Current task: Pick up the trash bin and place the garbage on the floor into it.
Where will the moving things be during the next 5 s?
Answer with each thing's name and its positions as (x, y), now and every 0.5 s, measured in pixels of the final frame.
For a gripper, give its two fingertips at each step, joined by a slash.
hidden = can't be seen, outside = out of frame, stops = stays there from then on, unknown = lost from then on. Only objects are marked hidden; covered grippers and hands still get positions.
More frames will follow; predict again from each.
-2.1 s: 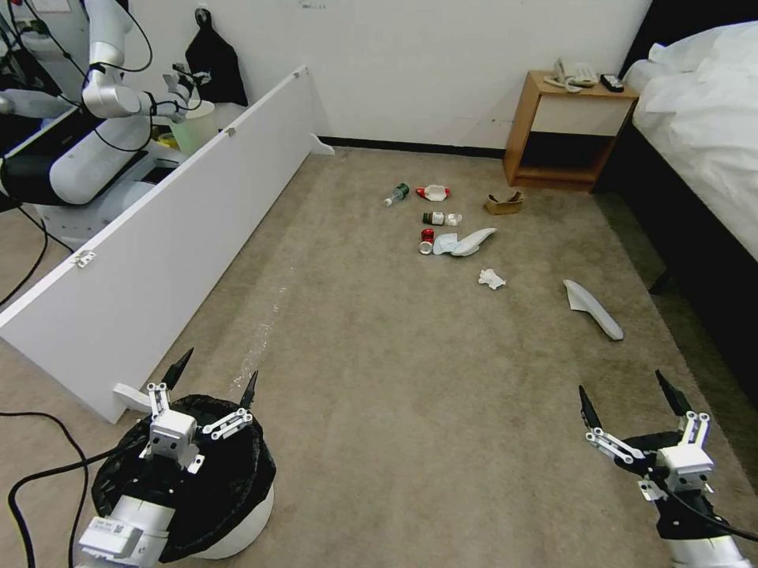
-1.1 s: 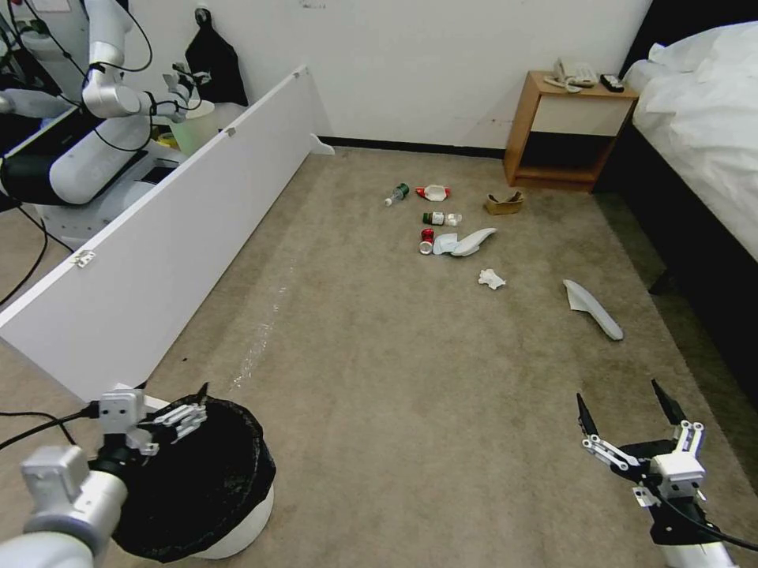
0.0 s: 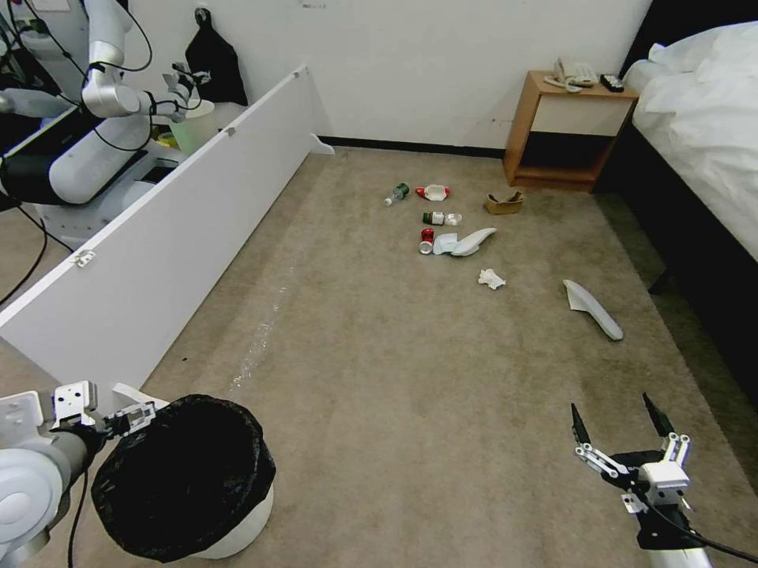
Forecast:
white trash bin with black liner: (185, 478) (185, 478) (185, 478) (185, 478) (185, 478) (185, 478) (187, 477) (202, 467) (215, 457) (231, 432) (250, 399)
robot's left gripper: (88, 423)/(154, 404) (86, 427)/(155, 415) (73, 446)/(143, 434) (79, 453)/(148, 445) (83, 464)/(151, 456) (80, 460)/(147, 452) (113, 457)/(145, 455) (149, 445)/(154, 445) (151, 443)/(156, 443) (174, 396)/(177, 396) (192, 367)/(195, 367)
robot's right gripper: (648, 401)/(576, 410) (649, 404)/(577, 411) (647, 404)/(575, 412) (646, 404)/(575, 412) (644, 405)/(574, 412) (642, 408)/(573, 415) (639, 409)/(570, 416) (650, 410)/(579, 417) (647, 406)/(576, 413) (665, 405)/(591, 409) (676, 402)/(599, 406)

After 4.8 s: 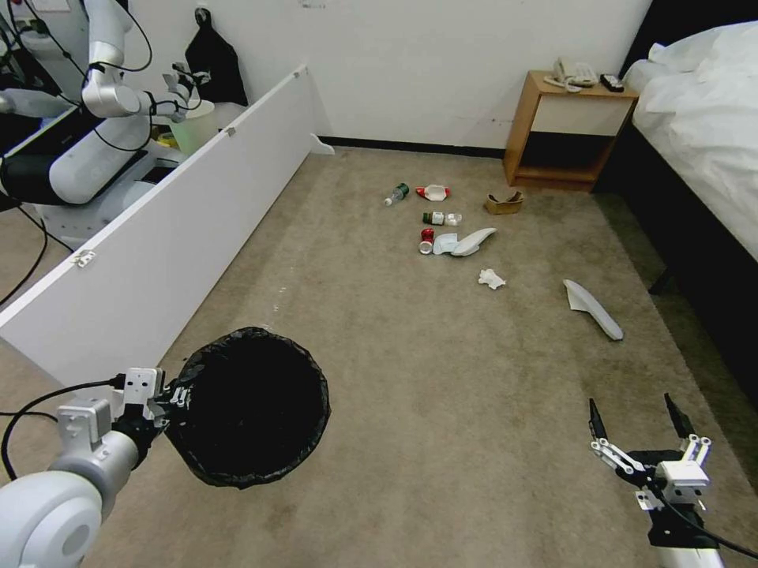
white trash bin with black liner: (246, 407) (258, 382) (269, 382) (265, 379) (263, 380) (265, 383) (264, 385) (260, 386) (257, 388) stops
white slipper: (592, 309) (592, 309) (592, 309) (592, 309) (592, 309) (575, 302) (556, 295) (553, 294) (550, 297) (536, 307) (534, 318)
white slipper: (473, 243) (473, 243) (473, 243) (473, 243) (473, 243) (457, 240) (440, 238) (437, 238) (434, 240) (418, 248) (414, 255)
crushed red can: (426, 241) (426, 241) (426, 241) (426, 241) (426, 241) (411, 240) (395, 239) (392, 239) (388, 241) (372, 249) (367, 257)
pale blue face mask: (445, 244) (445, 244) (445, 244) (445, 244) (445, 244) (430, 242) (413, 241) (410, 240) (406, 242) (391, 251) (386, 259)
robot's left gripper: (191, 377)/(194, 377) (201, 351)/(204, 351) (207, 354)/(210, 354) (203, 351)/(206, 351) (205, 351)/(208, 351) (205, 354)/(208, 354) (206, 354)/(209, 354) (201, 356)/(205, 356) (199, 358)/(202, 358) (197, 361)/(200, 361) (198, 364)/(200, 364)
robot's right gripper: (671, 401)/(595, 405) (666, 397)/(591, 400) (685, 392)/(607, 392) (693, 390)/(612, 389) (697, 390)/(615, 390) (689, 391)/(608, 391) (688, 391)/(607, 392) (688, 391)/(608, 392) (688, 391)/(608, 390) (687, 391)/(608, 391) (679, 393)/(602, 394)

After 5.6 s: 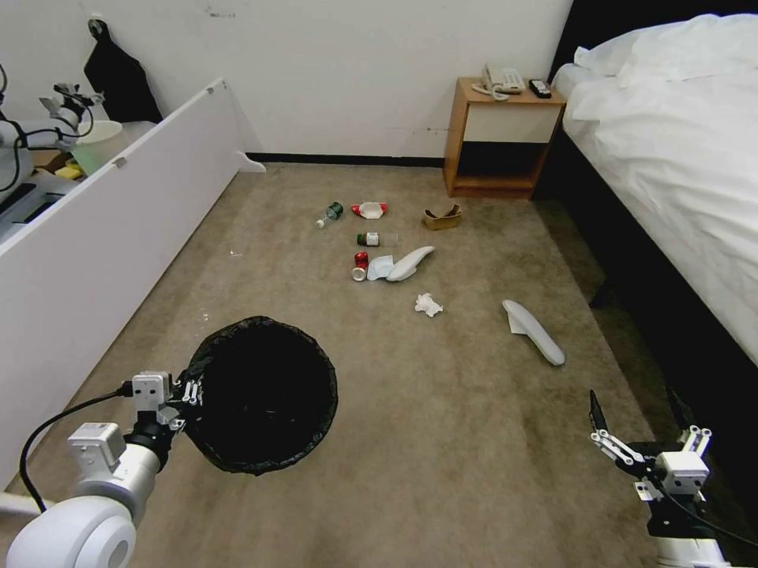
white trash bin with black liner: (258, 395) (257, 395) (256, 396) (252, 404) (248, 412) (244, 411) (239, 410) (235, 410) stops
white slipper: (532, 330) (557, 379) (598, 470) (606, 490) (614, 511) stops
white slipper: (409, 264) (417, 297) (426, 356) (429, 371) (431, 386) stops
crushed red can: (360, 266) (364, 301) (364, 361) (364, 376) (365, 392) stops
pale blue face mask: (380, 267) (386, 302) (390, 362) (391, 377) (392, 393) stops
robot's left gripper: (200, 366)/(203, 366) (199, 367)/(202, 367) (198, 368)/(201, 368) (195, 370)/(198, 370) (189, 382)/(192, 382) (187, 379)/(190, 379) (182, 386)/(185, 386) (177, 387)/(180, 387) (176, 391)/(179, 391) (173, 398)/(176, 398) (175, 397)/(178, 397)
robot's right gripper: (672, 393)/(595, 396) (669, 395)/(594, 398) (669, 396)/(594, 399) (663, 405)/(590, 408) (648, 455)/(582, 464) (669, 484)/(606, 497) (685, 464)/(624, 474) (677, 484)/(618, 486) (683, 483)/(628, 495) (682, 480)/(630, 496) (667, 473)/(618, 489)

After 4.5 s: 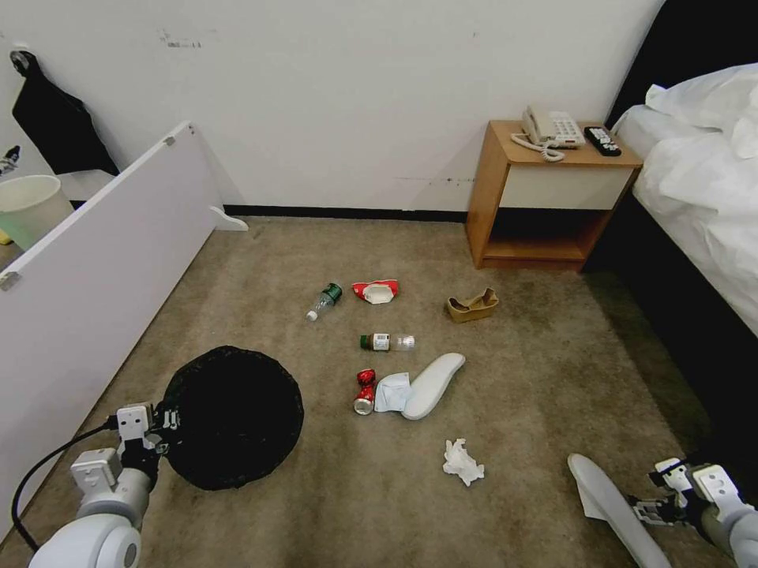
white slipper: (614, 511) (614, 511) (614, 511) (614, 511) (614, 511) (614, 511) (613, 512) (612, 512) (611, 512) (620, 509) (629, 506)
robot's left gripper: (173, 398)/(176, 398) (175, 397)/(178, 397) (174, 396)/(177, 396) (173, 402)/(176, 402) (166, 407)/(169, 407) (174, 409)/(177, 408) (179, 410)/(181, 410) (175, 414)/(178, 413) (180, 414)/(182, 414) (185, 416)/(186, 416) (187, 416)/(188, 415)
robot's right gripper: (682, 480)/(630, 496) (667, 473)/(618, 489) (615, 470)/(571, 481) (625, 495)/(580, 507) (612, 504)/(567, 514) (623, 495)/(578, 503) (623, 496)/(578, 502) (598, 488)/(556, 495) (616, 487)/(572, 493) (637, 488)/(591, 495) (627, 484)/(602, 488)

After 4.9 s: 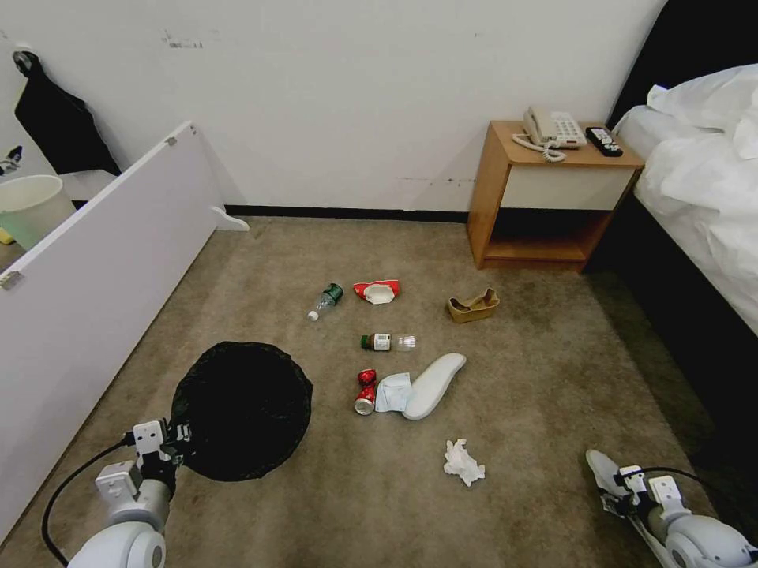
white trash bin with black liner: (242, 411) (247, 410) (256, 408) (271, 405) (294, 402) (338, 402) (387, 404) (418, 408) (449, 412) (486, 413) (505, 415)
white slipper: (629, 506) (630, 504) (649, 482) (656, 418) (640, 332) (600, 268) (533, 253) (499, 267) (487, 289) (486, 317) (483, 333)
crushed red can: (365, 392) (365, 392) (365, 392) (365, 392) (365, 392) hidden hidden hidden (388, 372) stops
robot's left gripper: (187, 416)/(188, 415) (189, 413)/(190, 413) (202, 405)/(203, 405) (217, 399)/(218, 399) (235, 395)/(236, 395) (283, 394)/(284, 393) (333, 398)/(334, 397) (361, 394)/(361, 393) (395, 401)/(396, 401) (428, 400)/(429, 399) (444, 402)/(445, 401)
robot's right gripper: (632, 485)/(600, 490) (615, 484)/(609, 485) (633, 466)/(631, 466) (645, 398)/(644, 399) (632, 315)/(630, 316) (599, 236)/(597, 237) (533, 225)/(531, 226) (475, 238)/(474, 240) (479, 269)/(478, 271) (475, 300)/(474, 302) (472, 315)/(471, 317)

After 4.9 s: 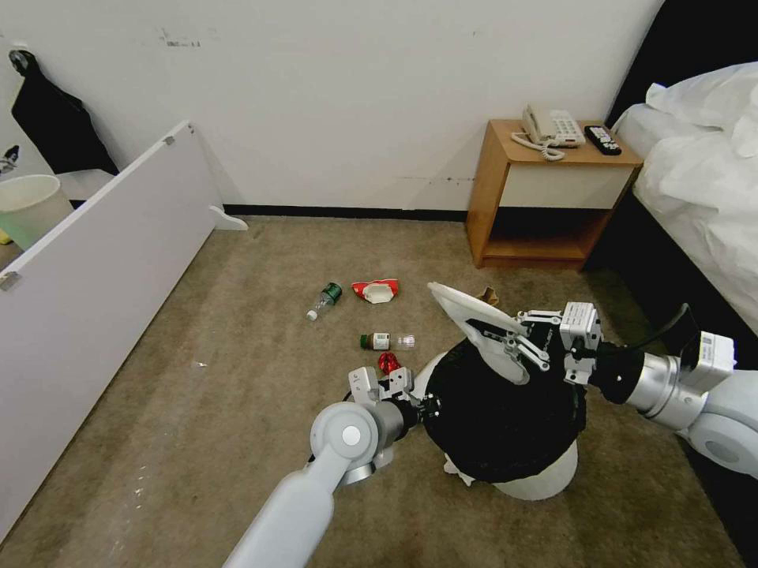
white trash bin with black liner: (506, 415) (504, 412) (495, 410) (496, 408) (490, 402) (478, 406) (446, 412) (390, 410) (345, 401) (304, 400) (263, 399)
white slipper: (483, 331) (484, 340) (486, 347) (481, 356) (488, 399) (484, 415) (457, 422) (405, 420) (363, 408) (324, 406) (285, 405)
robot's left gripper: (444, 401)/(445, 401) (445, 400)/(446, 400) (433, 396)/(434, 396) (435, 394)/(436, 393) (432, 392)/(433, 392) (426, 392)/(427, 391) (392, 402)/(393, 402) (333, 402)/(334, 402) (309, 415)/(310, 414) (273, 420)/(273, 419) (212, 409)/(213, 409)
robot's right gripper: (473, 311)/(472, 313) (472, 323)/(471, 325) (476, 332)/(475, 334) (485, 327)/(469, 356) (493, 326)/(471, 365) (491, 328)/(472, 363) (516, 272)/(484, 318) (550, 228)/(505, 268) (569, 238)/(522, 268) (563, 307)/(518, 328) (514, 342)/(474, 354)

